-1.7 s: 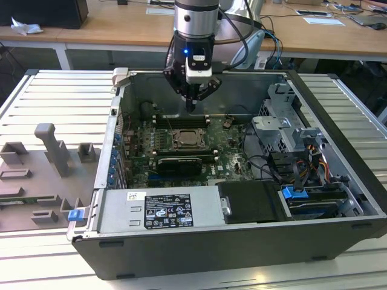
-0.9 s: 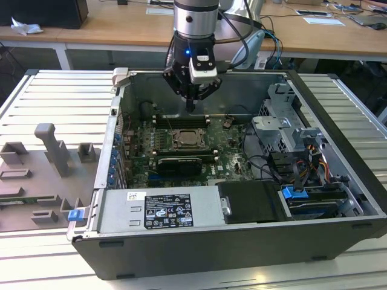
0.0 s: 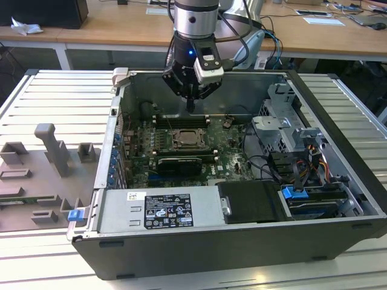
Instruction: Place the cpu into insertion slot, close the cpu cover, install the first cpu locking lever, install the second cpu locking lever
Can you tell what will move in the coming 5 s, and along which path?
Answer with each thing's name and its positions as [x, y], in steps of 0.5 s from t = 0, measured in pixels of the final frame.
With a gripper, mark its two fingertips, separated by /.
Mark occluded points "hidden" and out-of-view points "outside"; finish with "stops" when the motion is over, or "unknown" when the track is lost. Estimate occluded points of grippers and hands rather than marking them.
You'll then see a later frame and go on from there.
gripper: [190, 113]/[190, 113] [190, 113]/[190, 113] [191, 113]/[190, 113] [191, 113]/[190, 113] [190, 113]/[190, 113] [187, 113]/[187, 113] [185, 113]/[185, 113] [184, 113]/[184, 113] [175, 113]/[175, 113] [168, 116]/[167, 116] [165, 118]/[164, 118]

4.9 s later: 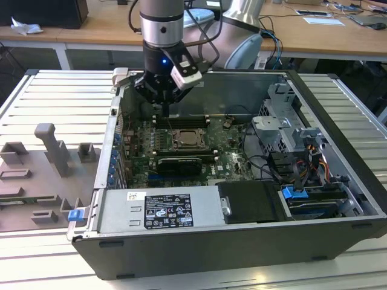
metal CPU locking lever: [169, 123] [169, 123] [169, 123] [169, 123] [169, 123] [169, 123] [169, 123] [171, 122] [172, 122] [176, 122] [184, 124]
gripper: [166, 118]/[165, 118] [161, 119]/[161, 119] [160, 120]/[160, 120] [160, 118]/[160, 118] [160, 116]/[160, 116] [162, 116]/[162, 116] [163, 116]/[163, 116] [165, 116]/[165, 116] [168, 116]/[168, 116] [171, 116]/[171, 116] [179, 117]/[179, 117]

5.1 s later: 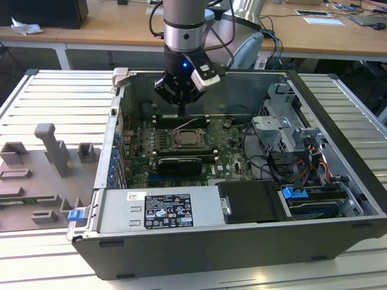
gripper: [181, 117]/[181, 117] [183, 116]/[183, 116] [184, 116]/[184, 116] [186, 119]/[185, 119] [187, 120]/[187, 120] [189, 121]/[189, 121] [191, 122]/[191, 122] [192, 124]/[192, 124] [193, 125]/[193, 126] stops

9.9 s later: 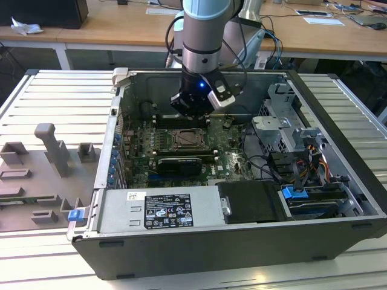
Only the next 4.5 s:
gripper: [194, 127]/[194, 127] [194, 128]/[194, 128] [195, 126]/[194, 126] [195, 127]/[194, 127] [195, 127]/[195, 127] [195, 123]/[195, 123] [196, 126]/[196, 126] [196, 129]/[196, 129] [196, 131]/[196, 131] [196, 135]/[196, 135]

